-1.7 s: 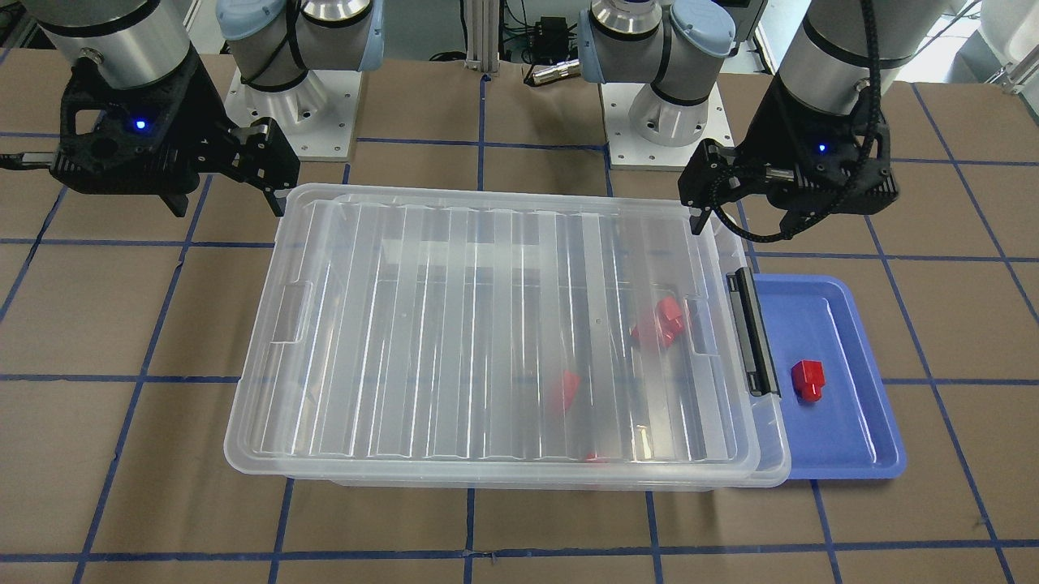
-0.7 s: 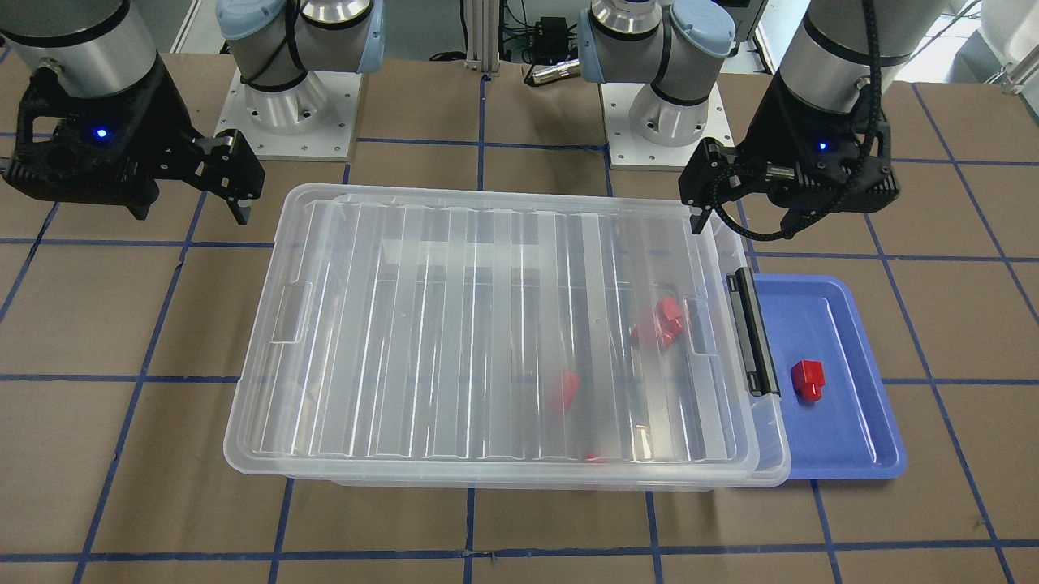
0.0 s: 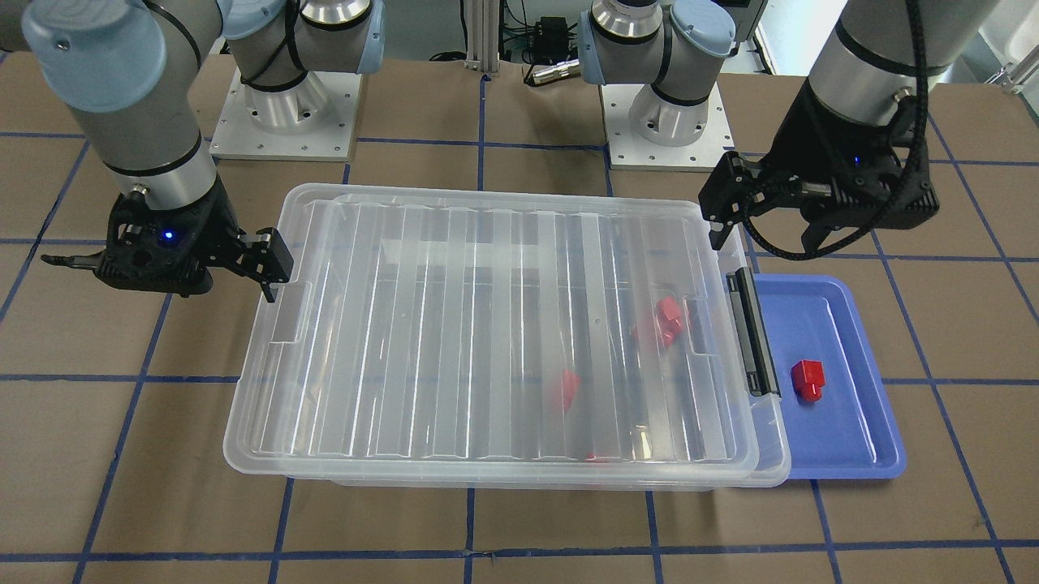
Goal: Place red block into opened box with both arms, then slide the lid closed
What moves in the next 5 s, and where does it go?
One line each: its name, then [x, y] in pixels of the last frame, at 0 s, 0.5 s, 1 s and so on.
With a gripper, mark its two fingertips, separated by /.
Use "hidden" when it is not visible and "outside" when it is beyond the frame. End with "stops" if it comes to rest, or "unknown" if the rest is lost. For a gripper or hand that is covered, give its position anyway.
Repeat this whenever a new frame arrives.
red block: [808, 380] [808, 380] [808, 380] [808, 380] [808, 380] [808, 380] [808, 380] [819, 368] [835, 350] [798, 342] [732, 339]
clear ribbed plastic lid: [495, 331] [495, 331] [484, 331] [464, 331] [443, 331] [420, 330] [395, 330] [380, 329] [369, 328] [362, 328] [358, 328]
robot's left gripper: [805, 247]/[722, 245] [886, 264]/[812, 272] [924, 316]/[859, 315] [891, 355]/[833, 352] [848, 363]/[794, 360] [833, 383]/[782, 379] [814, 387]/[778, 384] [831, 380]/[809, 378] [870, 350]/[846, 348] [811, 334]/[785, 334] [738, 337]/[713, 339]
robot's right gripper: [270, 295]/[192, 290] [282, 309]/[209, 304] [280, 315]/[208, 310] [251, 317]/[179, 308] [225, 318]/[152, 307] [199, 319]/[126, 307] [173, 316]/[101, 303] [151, 313]/[81, 297] [145, 312]/[74, 295] [139, 311]/[69, 293] [136, 311]/[66, 293]

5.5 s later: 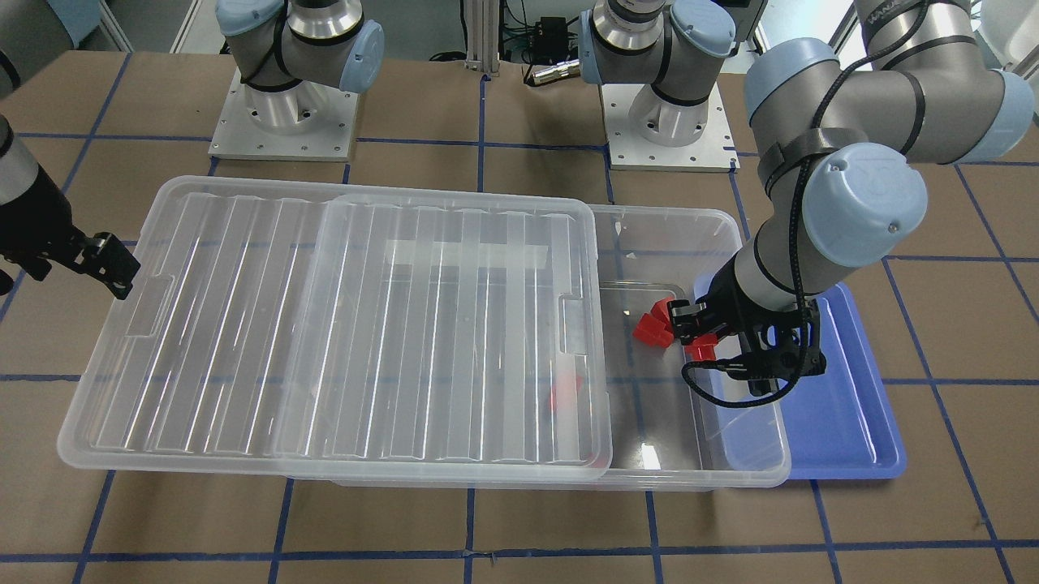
red block: [701, 344] [686, 356] [670, 369] [656, 380] stops
clear ribbed plastic lid: [357, 328] [357, 328] [357, 328] [357, 328] [357, 328] [357, 328] [357, 328] [357, 328] [357, 328] [357, 328] [386, 329]
robot's left gripper: [710, 340]/[685, 342] [694, 345]/[671, 347] [674, 369]/[651, 370] [664, 383]/[642, 383] [666, 384]/[644, 384] [695, 375]/[641, 376] [717, 341]/[653, 342] [756, 271]/[681, 273] [782, 232]/[702, 236] [790, 216]/[708, 219] [790, 209]/[707, 211]
robot's right gripper: [125, 295]/[51, 277] [169, 252]/[83, 235] [267, 231]/[182, 215] [275, 231]/[191, 216] [271, 232]/[188, 216] [267, 233]/[184, 217] [205, 242]/[120, 226] [68, 256]/outside [65, 276]/outside [101, 285]/[29, 281] [139, 292]/[69, 287]

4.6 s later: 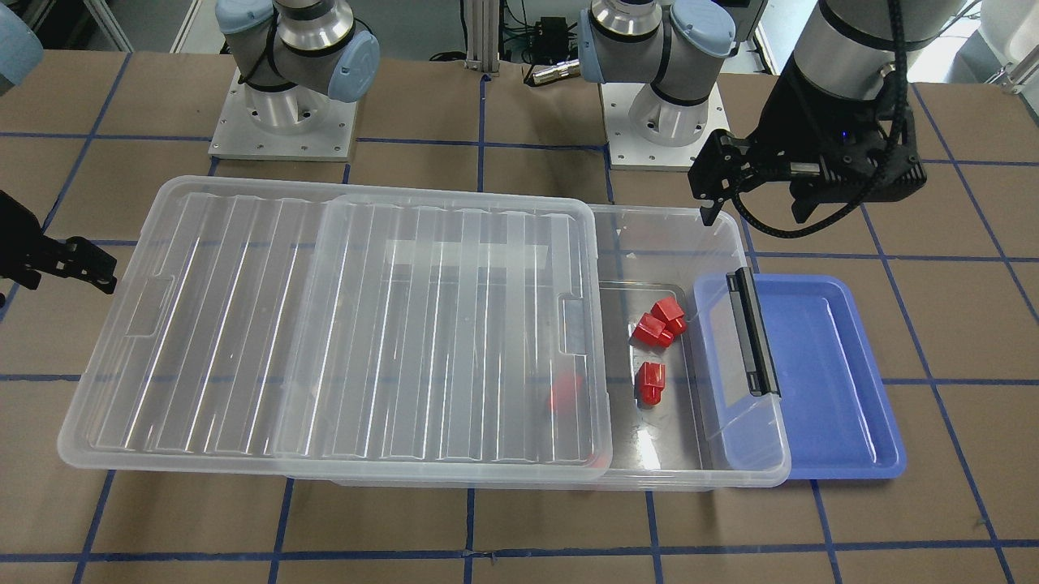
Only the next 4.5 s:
clear ribbed plastic lid: [357, 328] [395, 329] [432, 331] [467, 332] [500, 332] stops
robot's right gripper: [109, 287]/[39, 282] [147, 293]/[77, 288] [190, 299]/[119, 295] [242, 302]/[171, 297] [258, 301]/[185, 299] [234, 245]/[146, 244] [267, 211]/[177, 210] stops

